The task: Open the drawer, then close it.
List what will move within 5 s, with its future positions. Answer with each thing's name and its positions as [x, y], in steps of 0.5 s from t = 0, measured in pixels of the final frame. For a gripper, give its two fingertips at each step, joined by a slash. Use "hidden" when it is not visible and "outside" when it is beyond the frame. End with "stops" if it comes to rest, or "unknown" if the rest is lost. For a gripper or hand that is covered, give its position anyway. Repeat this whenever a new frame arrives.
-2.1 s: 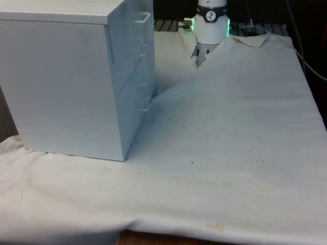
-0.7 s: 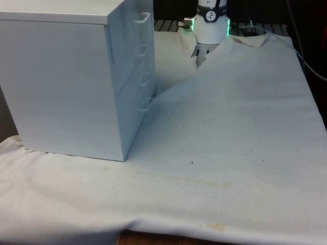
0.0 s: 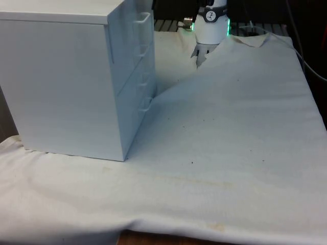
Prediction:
white drawer with handle: [90, 26] [90, 26] [90, 26] [90, 26] [100, 26] [110, 27] [124, 28] [139, 29] [155, 30] [166, 30] [167, 30]
black robot gripper: [153, 9]/[202, 9] [144, 8]/[186, 20] [138, 13]/[175, 33] [142, 26]/[155, 35] [153, 24]/[161, 33] [165, 22]/[168, 31] [179, 23]/[180, 32] [195, 27]/[196, 35] [210, 27]/[211, 35] [221, 26]/[221, 34] [221, 26]/[221, 34]

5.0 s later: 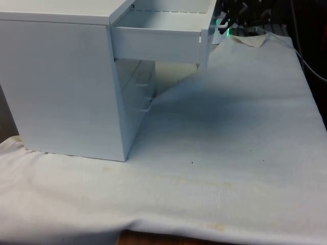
white drawer with handle: [167, 30] [162, 39] [160, 42] [160, 42] [160, 42] [160, 42] [160, 42] [158, 40] [153, 36] [147, 33] [134, 29]
black robot gripper: [221, 26]/[221, 34] [213, 20]/[233, 39] [213, 18]/[244, 47] [219, 32]/[246, 58] [221, 43]/[243, 64] [222, 53]/[240, 69] [220, 59]/[227, 66] [214, 57]/[216, 59] [207, 50]/[209, 53] [201, 43]/[203, 45] [189, 36]/[191, 39]

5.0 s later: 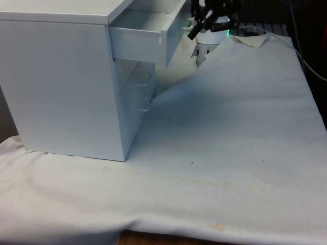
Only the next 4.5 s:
white drawer with handle: [134, 29] [125, 28] [121, 28] [117, 27] [112, 27] [102, 26] [92, 26] [89, 26] stops
black robot gripper: [189, 36]/[191, 39] [179, 32]/[181, 35] [175, 32]/[177, 35] [171, 32]/[173, 35] [165, 32]/[167, 35] [154, 31]/[156, 35] [144, 31]/[146, 34] [146, 33]/[148, 36] [159, 39]/[161, 42] [170, 46]/[172, 49]

